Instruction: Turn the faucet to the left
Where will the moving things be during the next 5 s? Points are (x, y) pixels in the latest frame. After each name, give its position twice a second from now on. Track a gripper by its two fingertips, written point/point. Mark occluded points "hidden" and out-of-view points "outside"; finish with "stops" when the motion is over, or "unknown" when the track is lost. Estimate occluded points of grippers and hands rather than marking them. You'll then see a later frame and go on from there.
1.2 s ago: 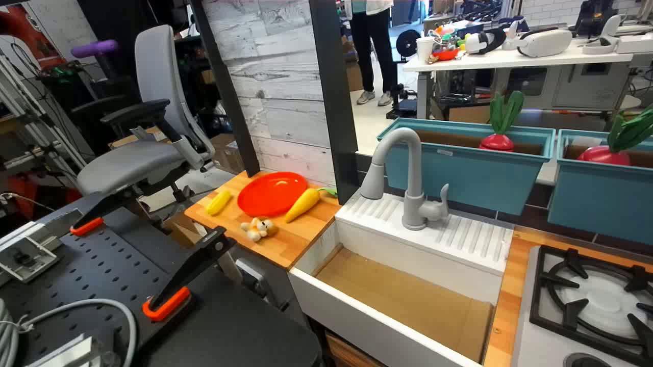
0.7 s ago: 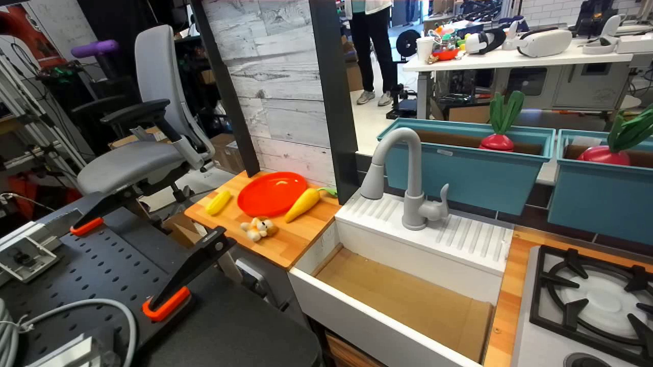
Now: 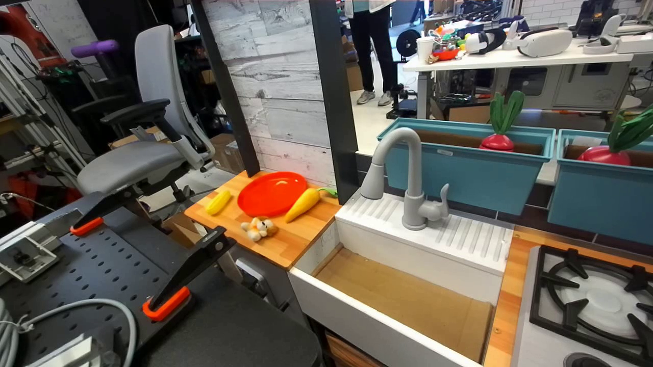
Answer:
gripper: outside (117, 15)/(107, 17) (241, 66)/(223, 54) (326, 110)/(303, 91) (374, 148)/(347, 125) (392, 170)/(366, 149) (381, 169)/(371, 162) (375, 167)/(368, 160) (356, 153)/(350, 146) (346, 146)/(341, 140) (350, 149)/(340, 136)

